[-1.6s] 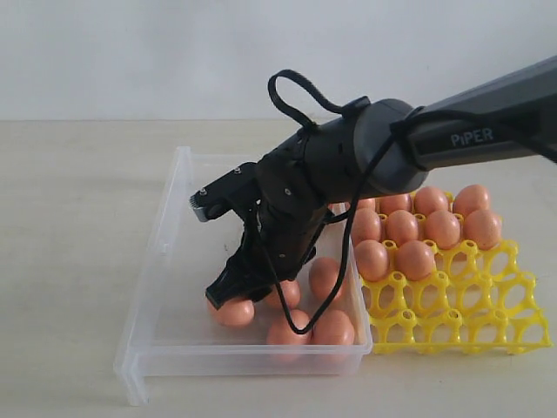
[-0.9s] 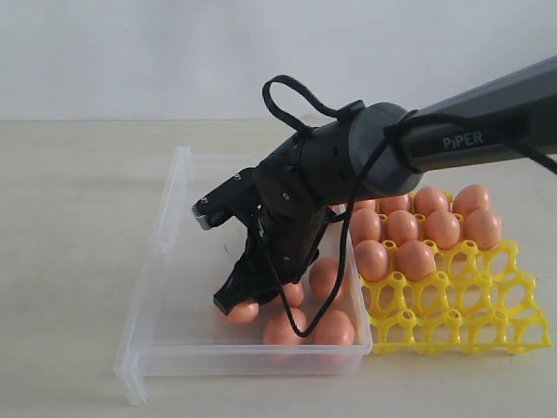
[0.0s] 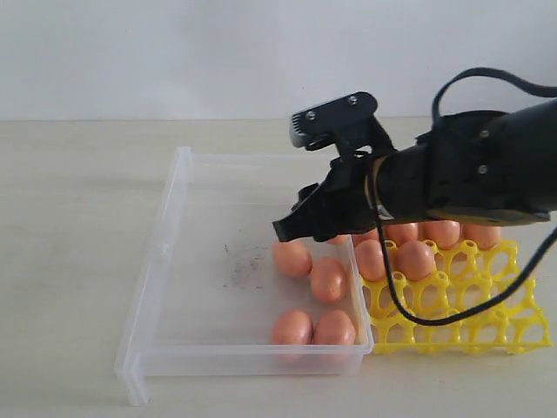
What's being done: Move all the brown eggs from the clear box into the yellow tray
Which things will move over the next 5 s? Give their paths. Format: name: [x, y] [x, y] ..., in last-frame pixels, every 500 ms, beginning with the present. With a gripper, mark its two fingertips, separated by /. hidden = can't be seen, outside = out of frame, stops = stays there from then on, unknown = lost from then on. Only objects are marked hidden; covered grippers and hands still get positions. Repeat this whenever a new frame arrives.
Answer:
brown egg: [329, 226] [417, 220] [467, 224] hidden hidden [457, 261] stops
brown egg: [292, 257] [308, 247] [319, 239] [321, 237] [322, 236] [322, 236] [322, 236] [322, 236] [322, 236] [322, 236] hidden
robot's right gripper: [296, 213]/[326, 199] [417, 198]/[450, 191] [435, 222]/[469, 214] [430, 238]/[462, 232] [424, 240]/[465, 234] [419, 165]/[459, 163] [287, 164]/[288, 164] [278, 223]/[278, 223] [446, 159]/[446, 159] [305, 244]/[306, 244] [283, 274]/[323, 264]

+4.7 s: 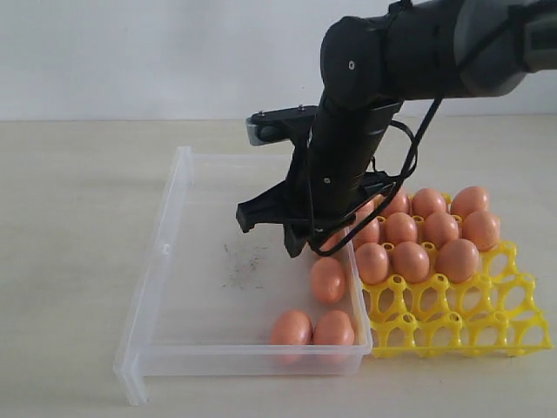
brown egg: [328, 280] [324, 276] [320, 273] [317, 271] hidden hidden [297, 252] [292, 237] [292, 216] [306, 178] hidden
robot's right gripper: [290, 249]/[308, 244] [287, 280]/[328, 270] [294, 283]/[335, 273] [286, 291]/[324, 277] [291, 270]/[320, 246] [279, 255]/[312, 237] [273, 256]/[306, 239] [275, 262]/[302, 247] [259, 214]/[287, 202] [276, 163]/[309, 151] [385, 180]/[421, 173]

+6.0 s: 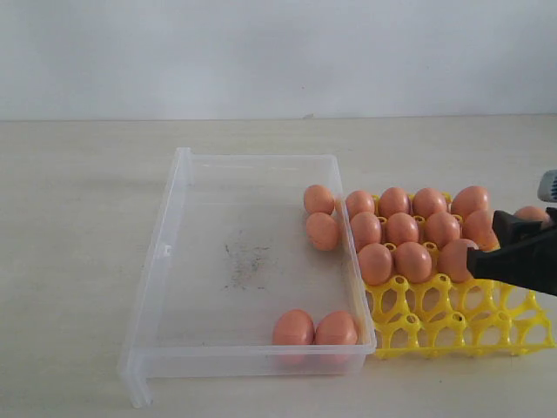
brown egg: [460, 260] [460, 260] [454, 260] [442, 256] stops
brown egg: [532, 225] [507, 239] [500, 239] [493, 239] hidden [487, 255] stops
yellow egg tray: [447, 280] [447, 280] [446, 279] [436, 274] stops
robot's right gripper: [498, 219]/[543, 215] [478, 232]/[518, 229] [473, 234]/[513, 232] [465, 233]/[504, 231] [461, 233]/[508, 230] [464, 199]/[513, 198] [347, 168]/[354, 165] [343, 152]/[343, 152] [429, 87]/[429, 87] [507, 67]/[507, 67] [359, 190]/[359, 190]

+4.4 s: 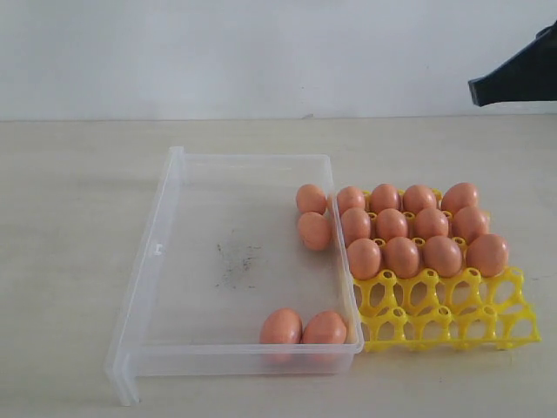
brown egg: [311, 200] [311, 200] [311, 200] [311, 200] [311, 200] [311, 200] [310, 205] [307, 202] [281, 156] [297, 128] [320, 161]
brown egg: [314, 231] [314, 231] [314, 231] [314, 231] [314, 231] [314, 231] [314, 235] [314, 242] [320, 252] stops
robot's right gripper: [537, 52]/[538, 52] [382, 180]/[382, 180] [336, 210]/[338, 209] [268, 197]/[292, 183] [289, 204]/[321, 181] [279, 202]/[315, 181] [286, 215]/[322, 196] [293, 211]/[318, 197] [257, 150]/[285, 138] [263, 130]/[297, 116] [390, 215]/[425, 200]

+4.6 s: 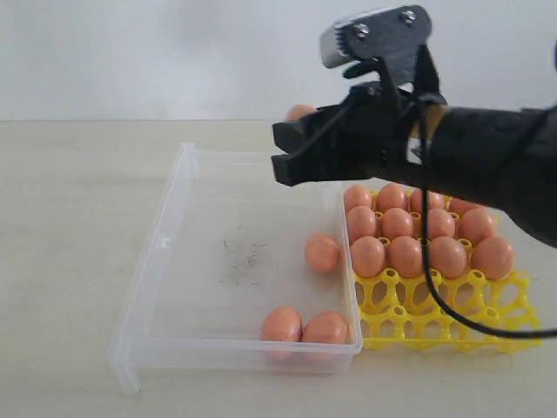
brown egg: [302, 123] [324, 171] [347, 219] [369, 267] [370, 272] [372, 292] stops
robot's right gripper: [278, 134]/[313, 120] [396, 236]/[430, 218] [348, 270]/[376, 250] [345, 273]/[372, 256] [343, 275]/[374, 255] [329, 230]/[363, 208] [347, 116]/[347, 116] [404, 176]/[404, 176] [259, 219]/[259, 219] [294, 230]/[313, 214] [297, 281]/[333, 246]

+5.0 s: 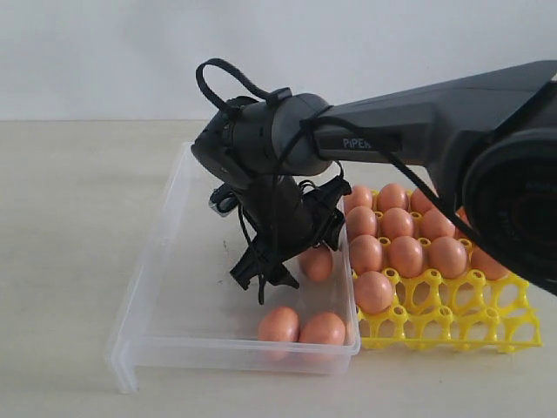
brown egg: [315, 261] [289, 238] [263, 215] [266, 199] [384, 210] [456, 230] hidden [399, 226] [413, 245] hidden hidden
robot's right gripper: [297, 281]/[333, 246] [296, 274]/[325, 246] [288, 267]/[313, 244] [229, 200]/[261, 182] [356, 200]/[397, 188] [435, 251]/[480, 239] [461, 190]/[503, 162] [398, 258]/[428, 225] [437, 252]/[480, 239] [475, 167]/[524, 148] [512, 269]/[532, 226]

